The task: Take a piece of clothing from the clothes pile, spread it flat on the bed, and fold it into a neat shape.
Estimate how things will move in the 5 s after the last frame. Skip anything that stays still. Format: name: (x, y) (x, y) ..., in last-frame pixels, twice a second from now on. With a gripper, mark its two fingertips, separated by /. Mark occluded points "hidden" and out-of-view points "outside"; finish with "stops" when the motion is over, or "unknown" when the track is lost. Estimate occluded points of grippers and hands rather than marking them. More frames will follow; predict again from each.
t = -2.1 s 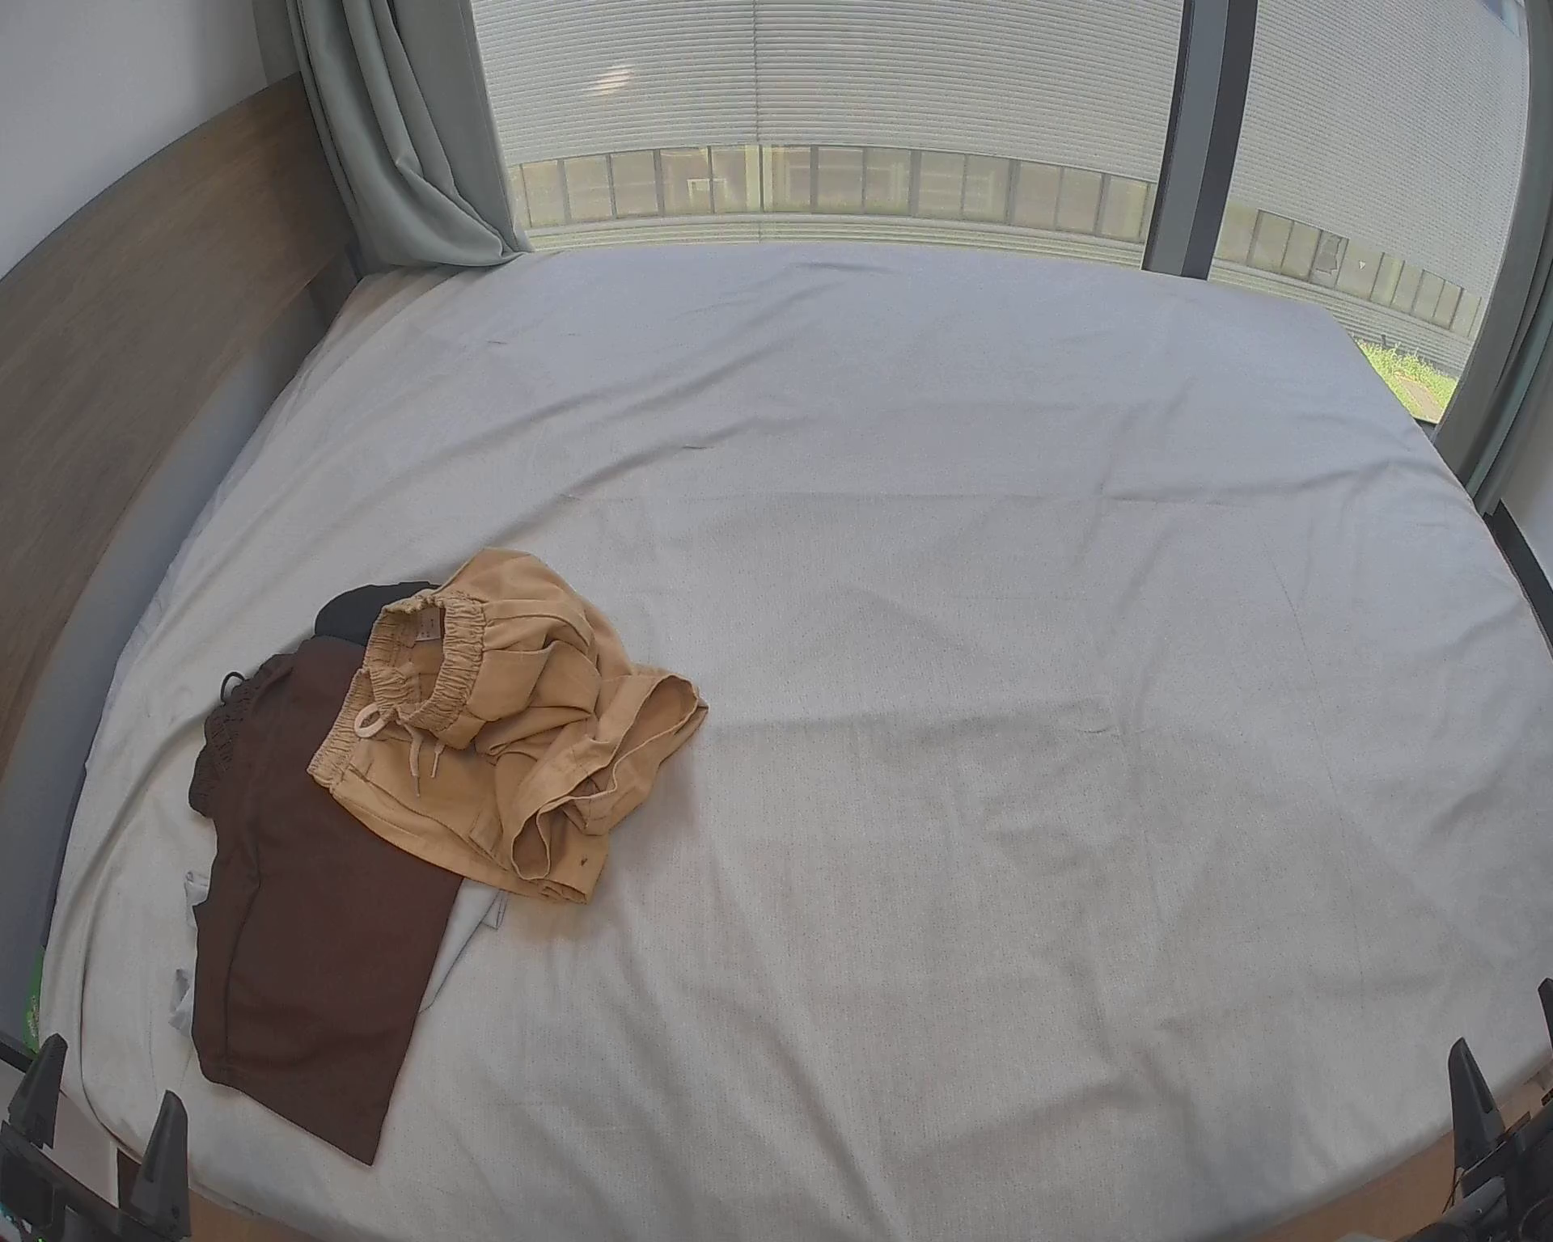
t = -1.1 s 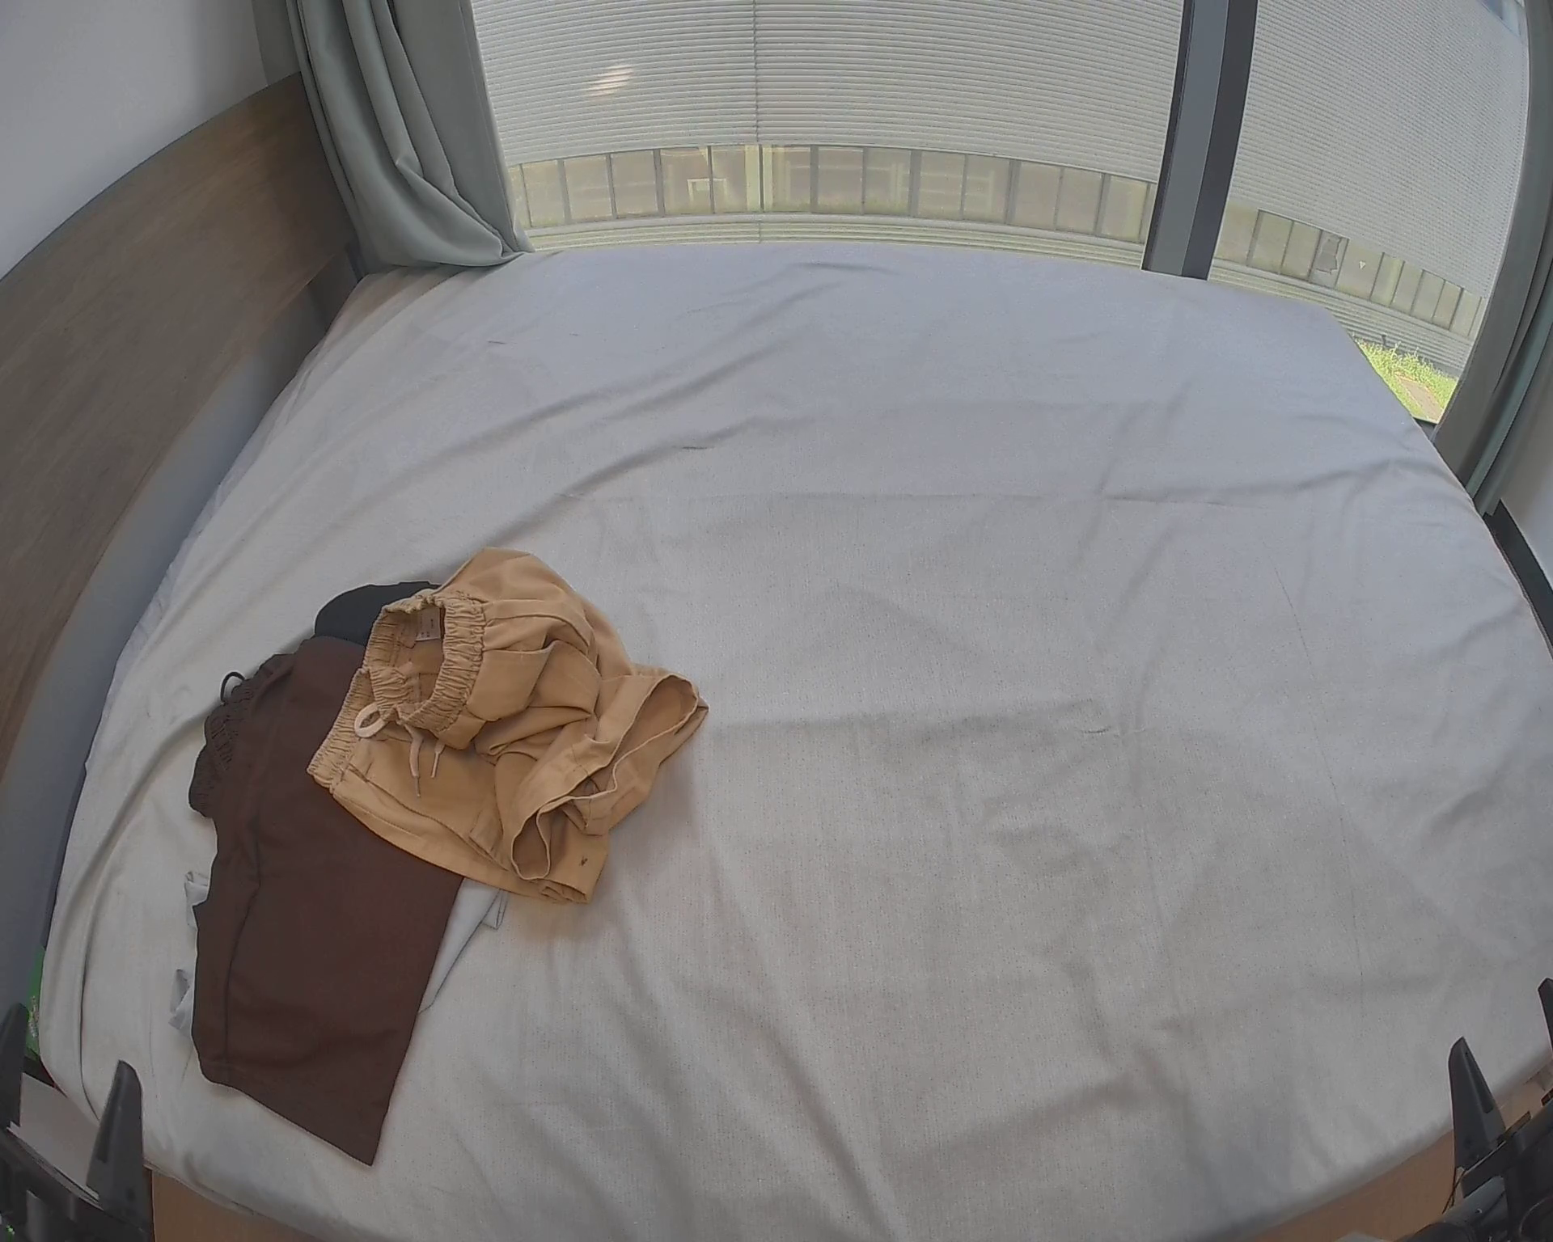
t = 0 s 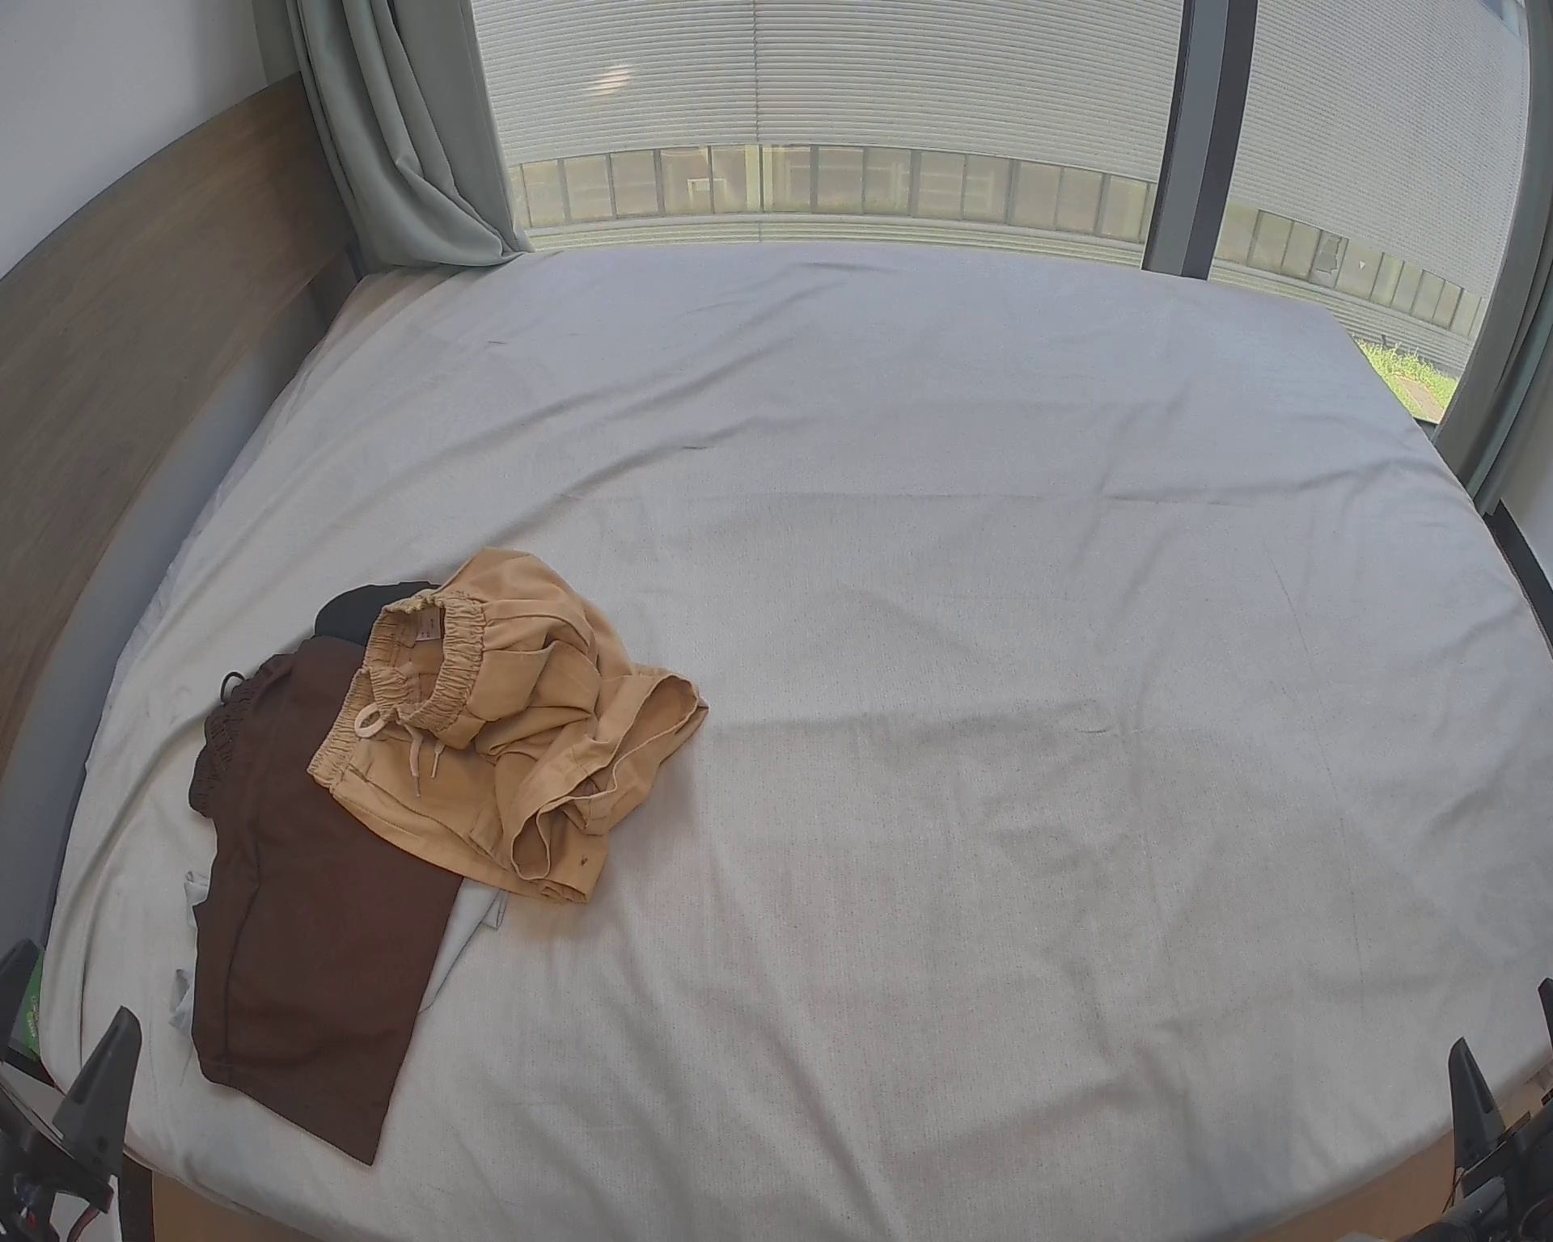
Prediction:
robot's left gripper: (37, 946)/(130, 1015) (65, 842)/(143, 887) (173, 757)/(259, 768) (224, 722)/(300, 717) (275, 675)/(355, 657) (334, 653)/(416, 632) (382, 640)/(463, 618) (414, 639)/(493, 619) (459, 638)/(539, 620) (481, 637)/(556, 622) (517, 644)/(522, 643)

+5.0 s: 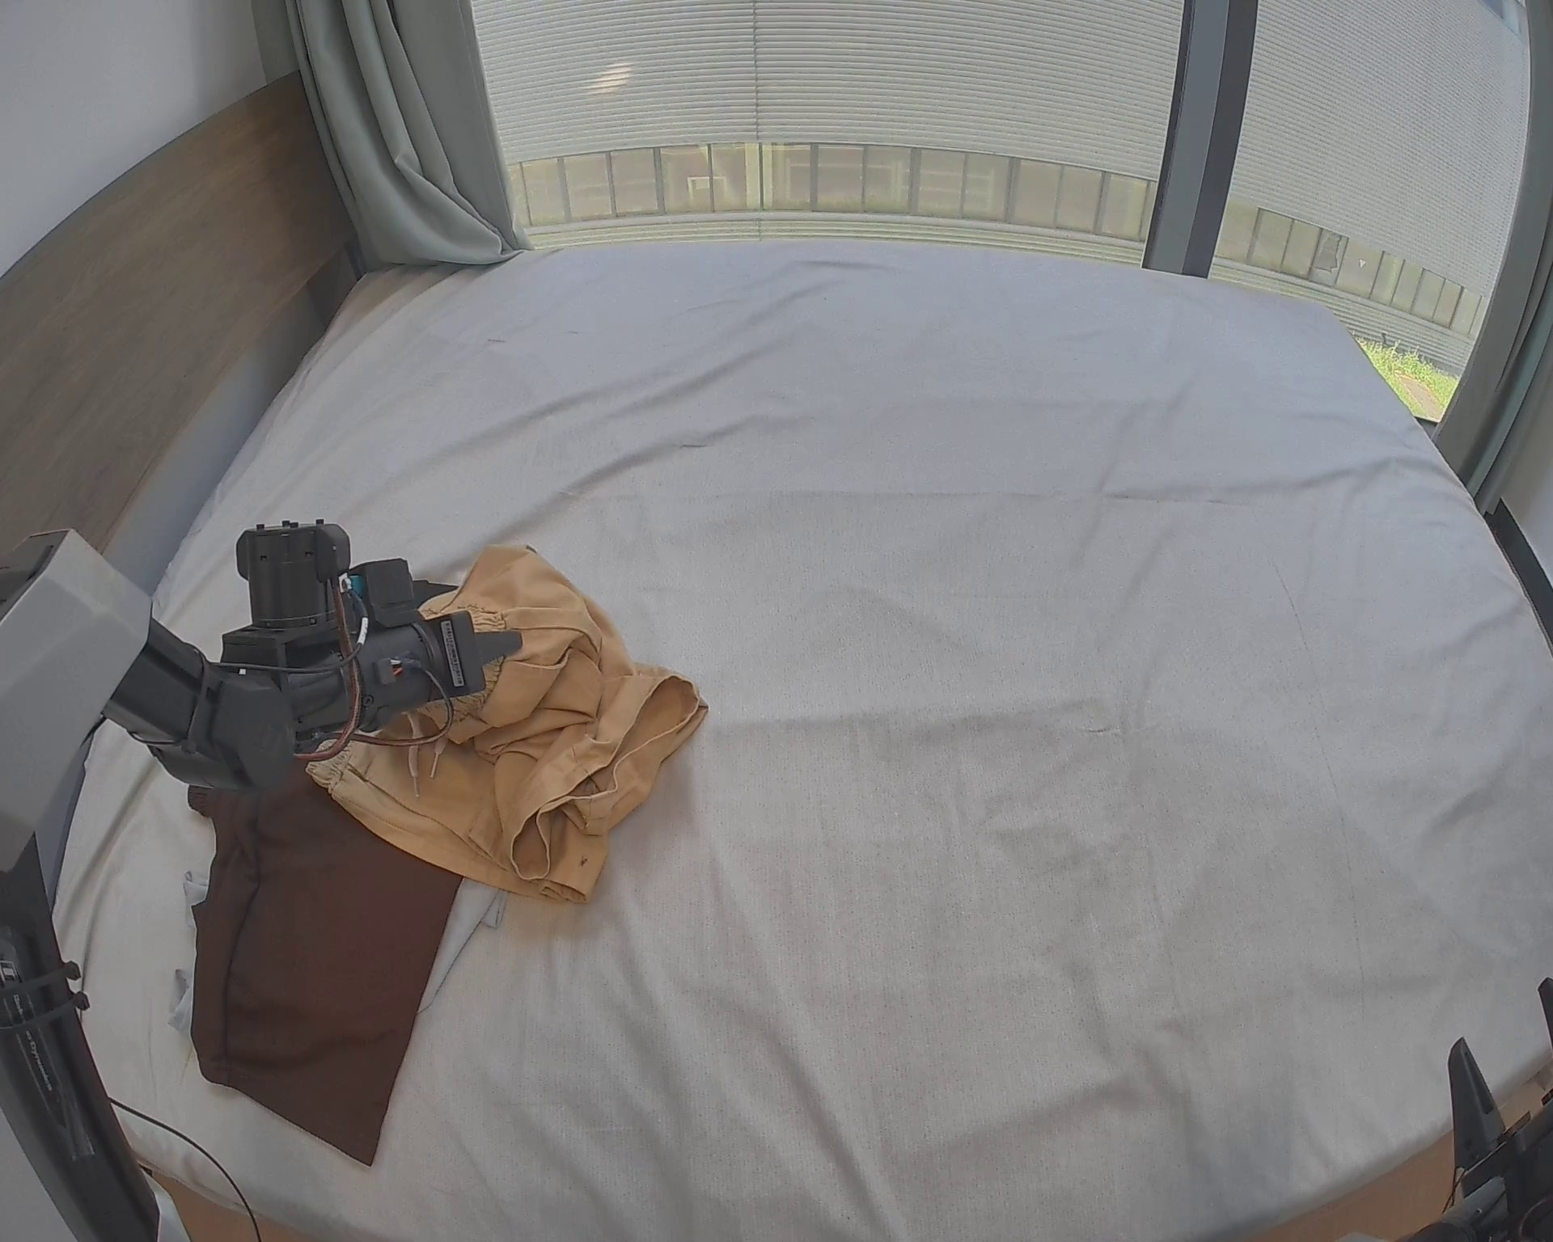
tan drawstring shorts: (510, 725) (510, 728) (511, 728) (517, 728) (548, 724) (609, 713) (670, 703) (731, 721) (793, 759) (879, 778) (1081, 764)
robot's left gripper: (517, 644)/(522, 643) (492, 658)/(496, 656) (468, 650)/(473, 649) (468, 644)/(472, 642) (503, 606)/(507, 602) (581, 540)/(586, 535) (678, 486)/(684, 479) (817, 496)/(824, 490) (968, 577)/(975, 572) (1107, 619)/(1115, 615) (1294, 406)/(1301, 398)

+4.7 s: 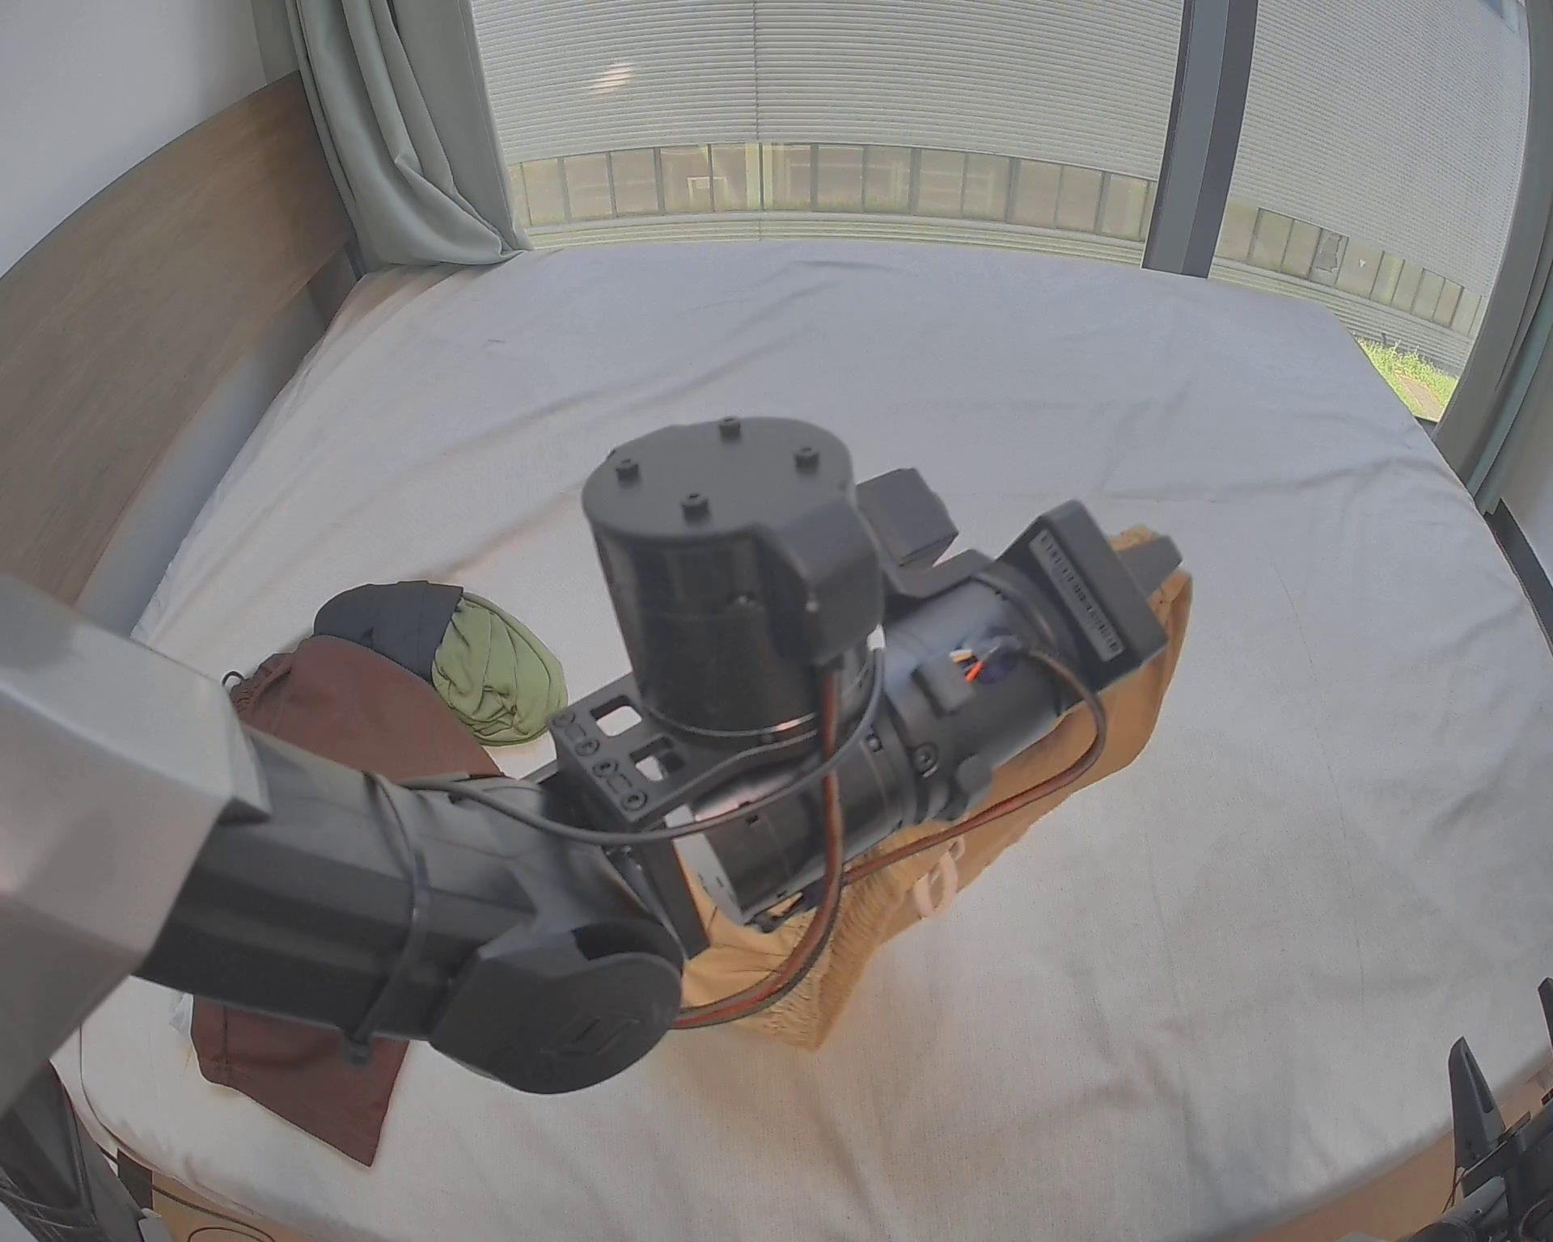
tan drawstring shorts: (920, 781) (1189, 752) (1007, 832) (961, 854) (944, 871) (915, 884) (887, 891) stops
robot's left gripper: (1165, 557)/(1173, 551) (1313, 276)/(1319, 266) (997, 585)/(1004, 580) (783, 711)/(788, 709) (687, 779)/(692, 779) (600, 801)/(604, 802) (524, 838)/(528, 840) stops
robot's right gripper: (1461, 1040)/(1544, 982) (1462, 1040)/(1544, 982) (1462, 1040)/(1544, 982) (1461, 1040)/(1544, 982) (1461, 1040)/(1544, 982) (1461, 1040)/(1544, 982) (1460, 1041)/(1544, 982) (1459, 1042)/(1544, 982) (1487, 1020)/outside (1522, 929)/outside (1462, 811)/(1526, 749)

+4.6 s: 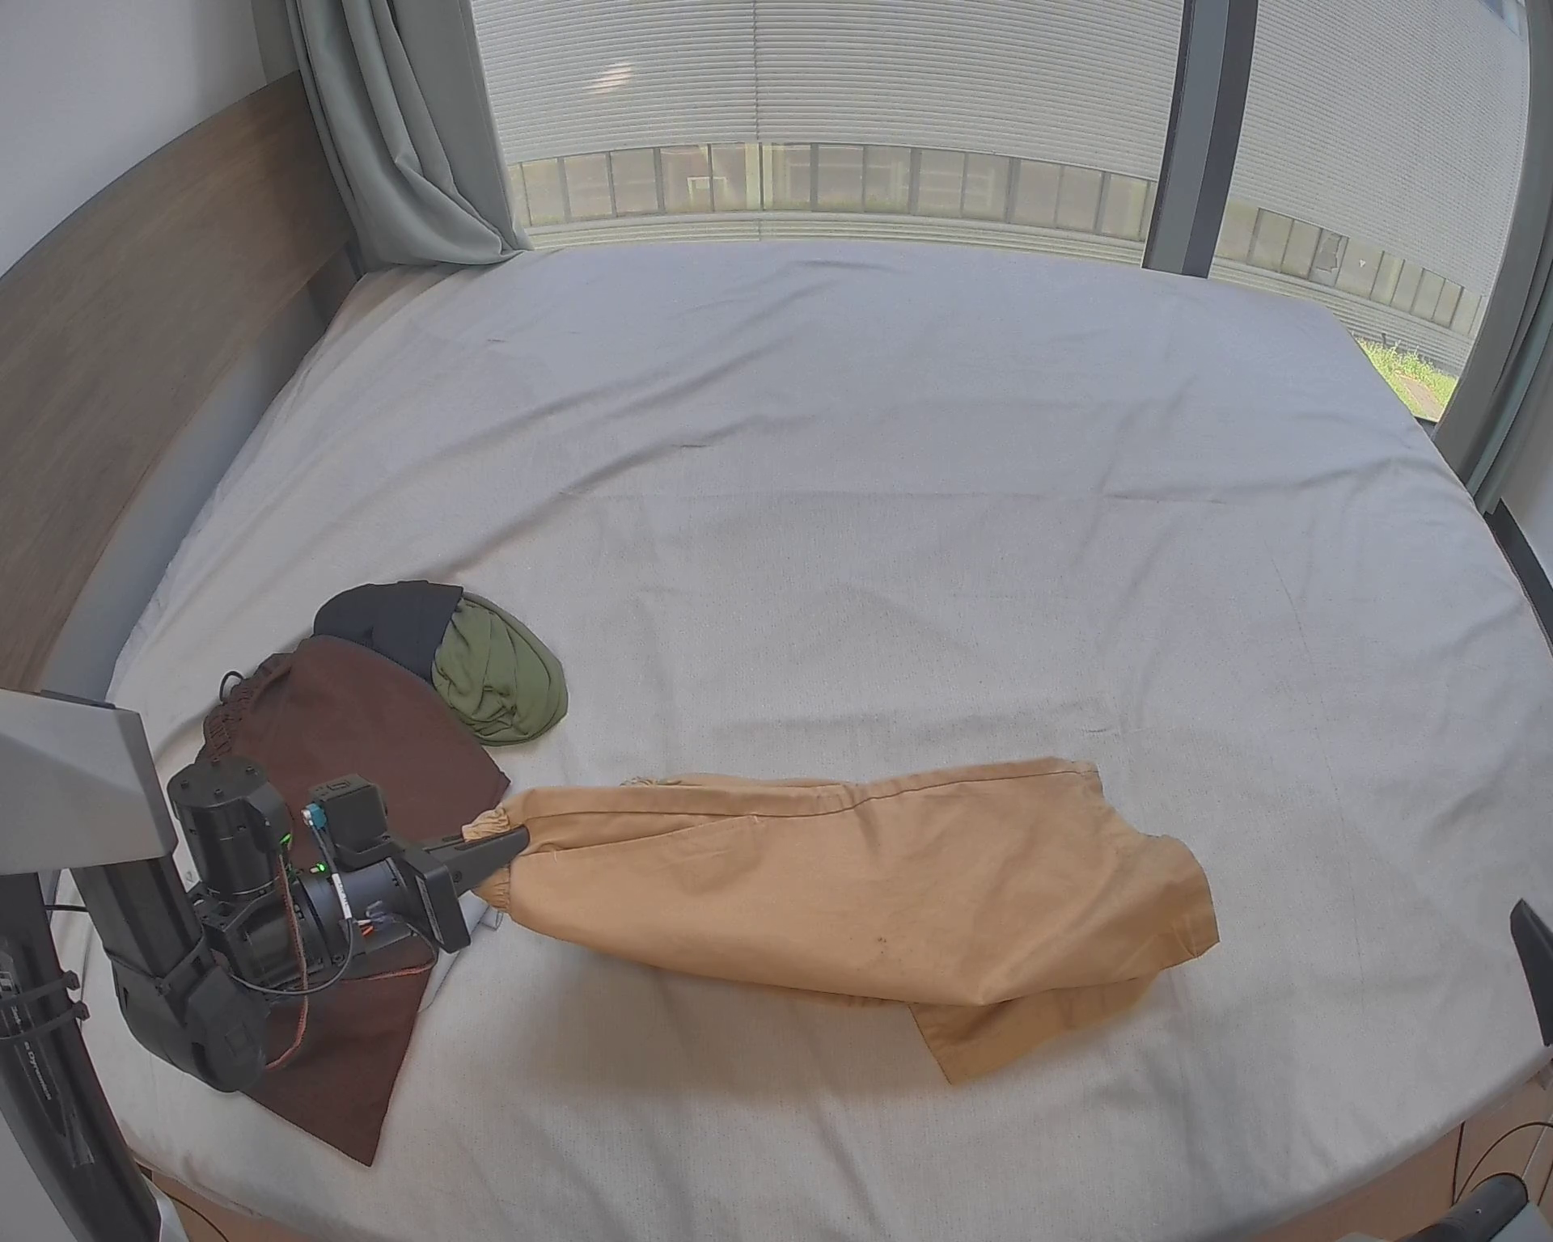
robot's right gripper: (1520, 901)/outside (1435, 805)/(1498, 742) (1301, 776)/(1357, 734) (1202, 735)/(1261, 737) (1157, 767)/(1225, 772) (1139, 808)/(1207, 820) (1124, 814)/(1189, 831) (1151, 880)/(1154, 880) (1143, 1001)/(1146, 1000) (1118, 1010)/(1136, 1003) (1072, 888)/(1141, 879)

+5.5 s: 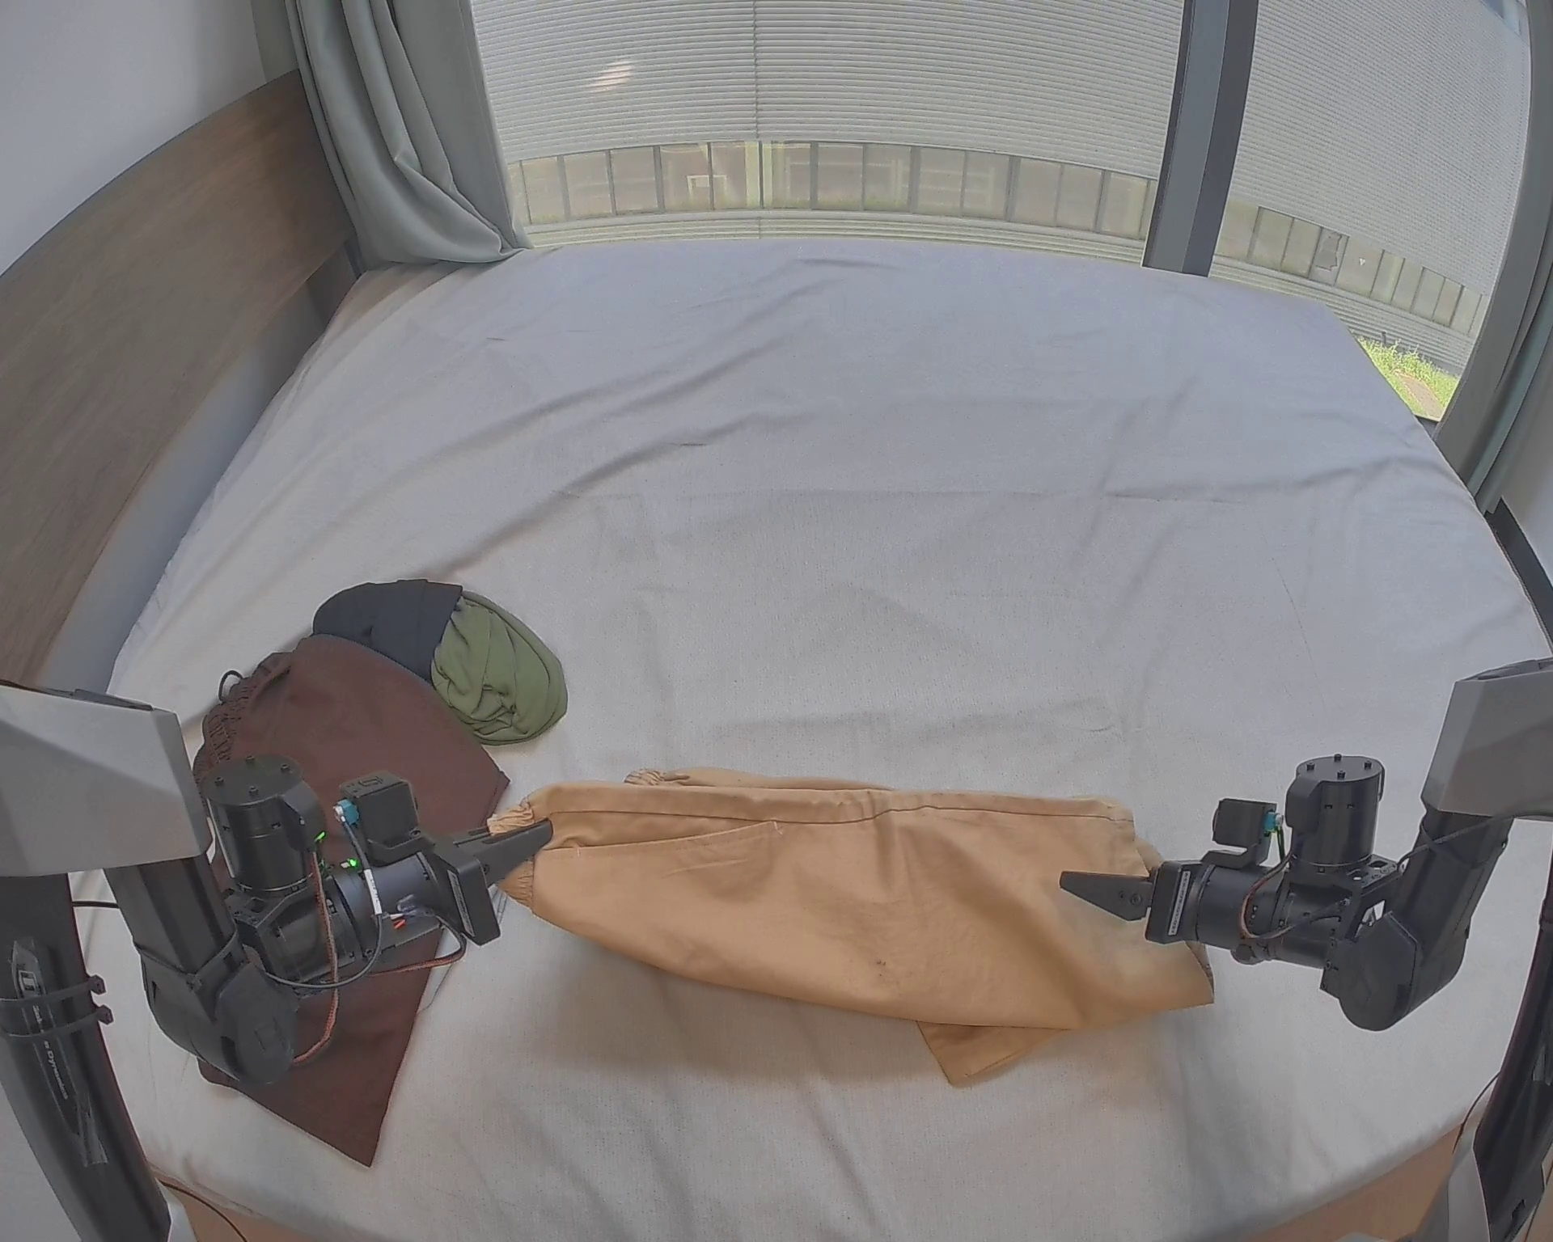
robot's right gripper: (1065, 874)/(1135, 871) (1063, 814)/(1130, 817) (1061, 810)/(1126, 818) (1062, 795)/(1121, 806) (1108, 785)/(1112, 786) (1081, 930)/(1085, 928) (1043, 960)/(1101, 936) (1038, 910)/(1093, 899) (1069, 882)/(1104, 871) (1044, 858)/(1081, 856) (1059, 853)/(1065, 853)

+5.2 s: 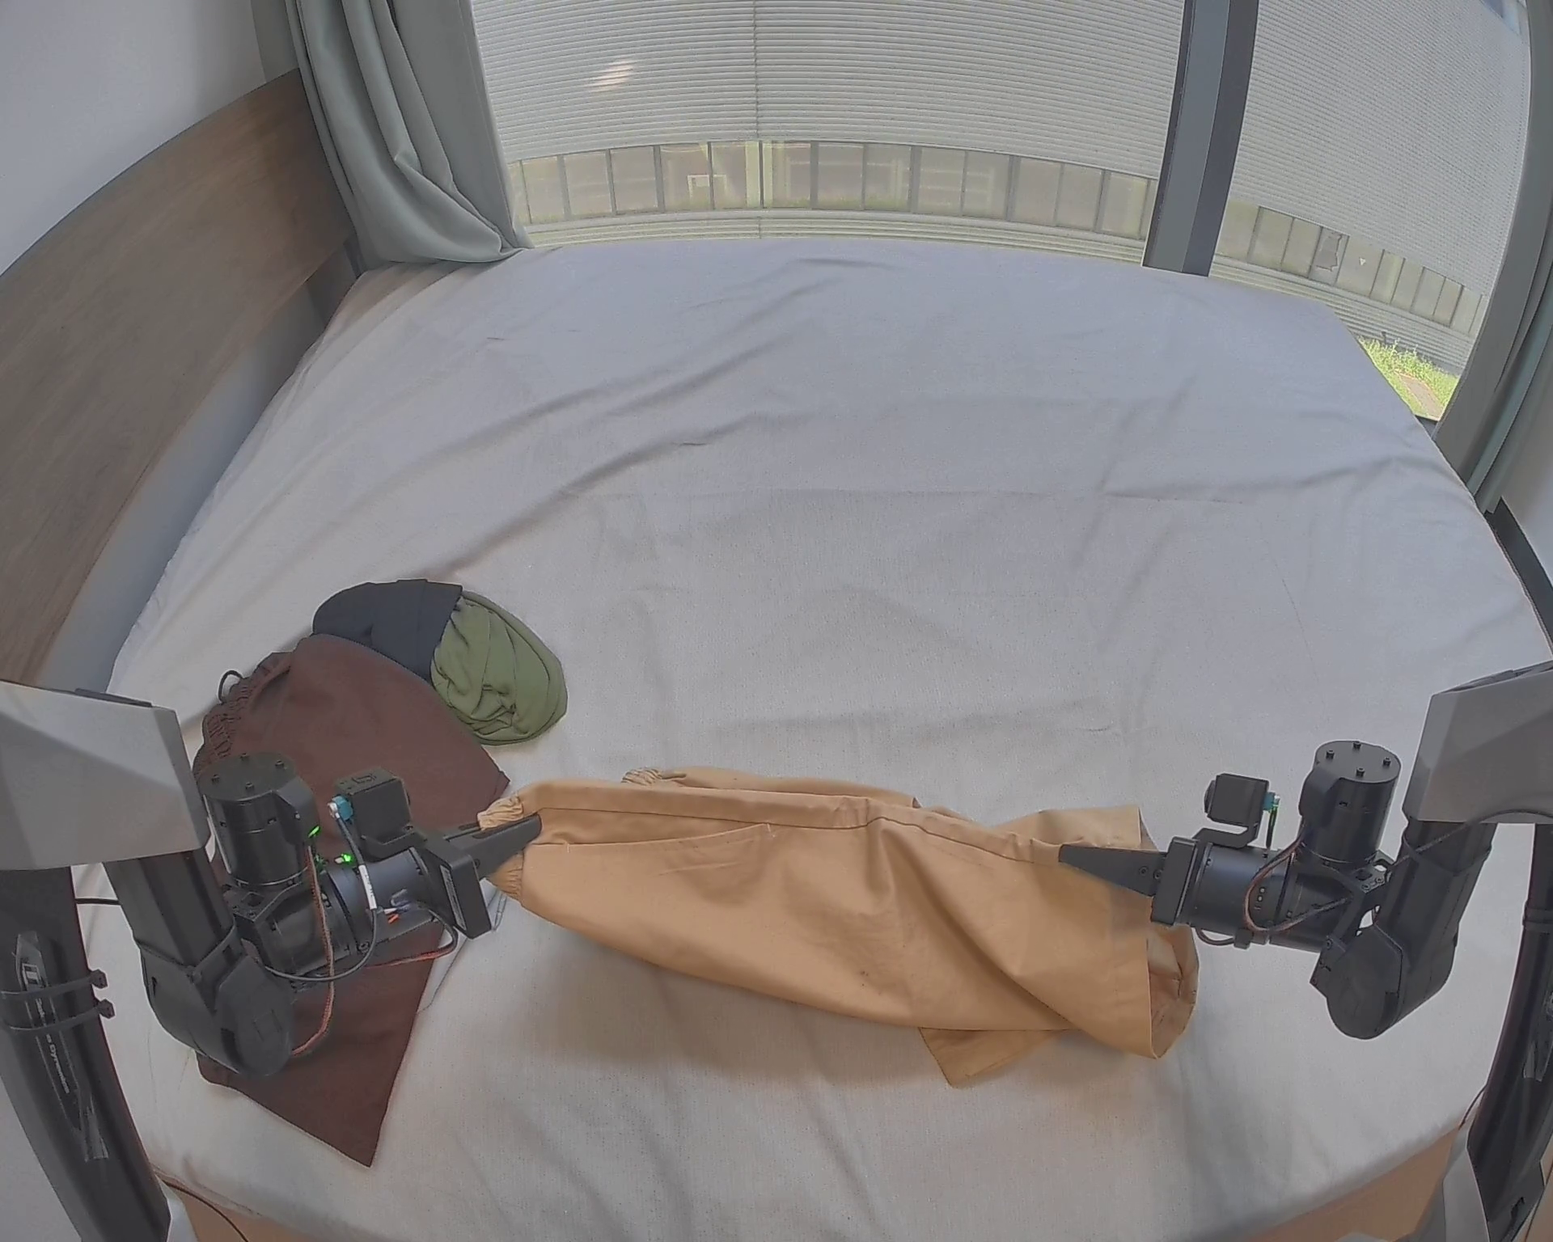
tan drawstring shorts: (878, 910) (877, 869) (871, 831) (848, 802) (844, 790) (852, 784) (859, 779) (861, 775) (861, 772) (859, 769) (849, 742)
robot's left gripper: (534, 822)/(539, 825) (531, 749)/(535, 751) (513, 683)/(517, 684) (475, 637)/(479, 638) (463, 624)/(467, 625) (488, 632)/(492, 633) (491, 629)/(495, 630) (488, 627)/(491, 627) (486, 623)/(490, 625) (486, 618)/(490, 618) (497, 579)/(501, 580)
robot's right gripper: (1064, 847)/(1066, 847) (1076, 787)/(1078, 787) (1103, 708)/(1105, 707) (1116, 664)/(1118, 663) (1127, 635)/(1129, 634) (1148, 609)/(1150, 609) (1167, 593)/(1169, 593) (1183, 579)/(1185, 579) (1190, 573)/(1191, 573) (1188, 560)/(1190, 560) (1157, 495)/(1159, 495)

